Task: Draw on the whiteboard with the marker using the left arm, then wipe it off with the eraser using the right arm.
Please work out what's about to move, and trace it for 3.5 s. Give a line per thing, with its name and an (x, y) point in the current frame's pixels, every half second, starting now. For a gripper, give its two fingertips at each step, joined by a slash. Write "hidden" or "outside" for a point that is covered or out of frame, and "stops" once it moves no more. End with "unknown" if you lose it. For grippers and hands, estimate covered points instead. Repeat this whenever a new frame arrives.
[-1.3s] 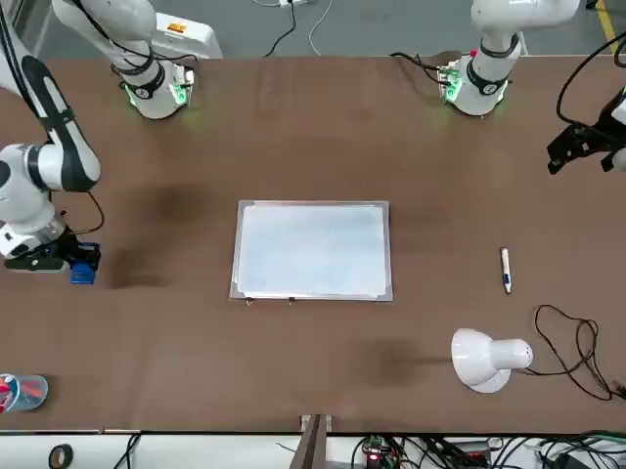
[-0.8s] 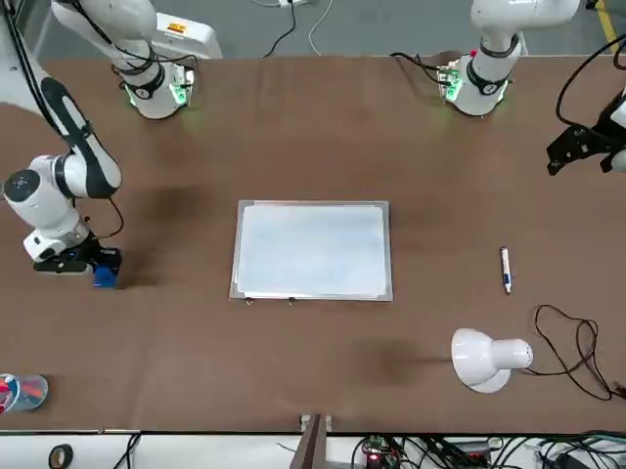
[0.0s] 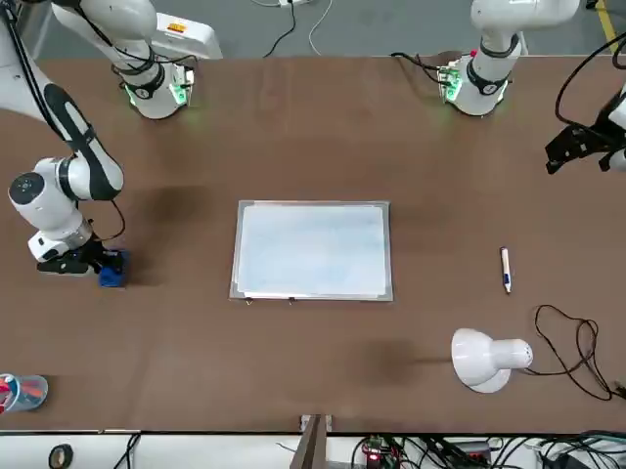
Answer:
left gripper: (100, 269)/(122, 269) (99, 268)/(125, 268) (84, 264)/(114, 265) (49, 256)/(81, 258) (9, 247)/(43, 250) (0, 231)/(14, 233) (0, 230)/(23, 232) (0, 232)/(26, 234)
right gripper: (551, 173)/(604, 170) (551, 173)/(604, 170) (552, 173)/(606, 170) (554, 172)/(608, 169) (555, 171)/(609, 168) (556, 171)/(609, 168) (556, 171)/(609, 168) (559, 165)/(614, 162)

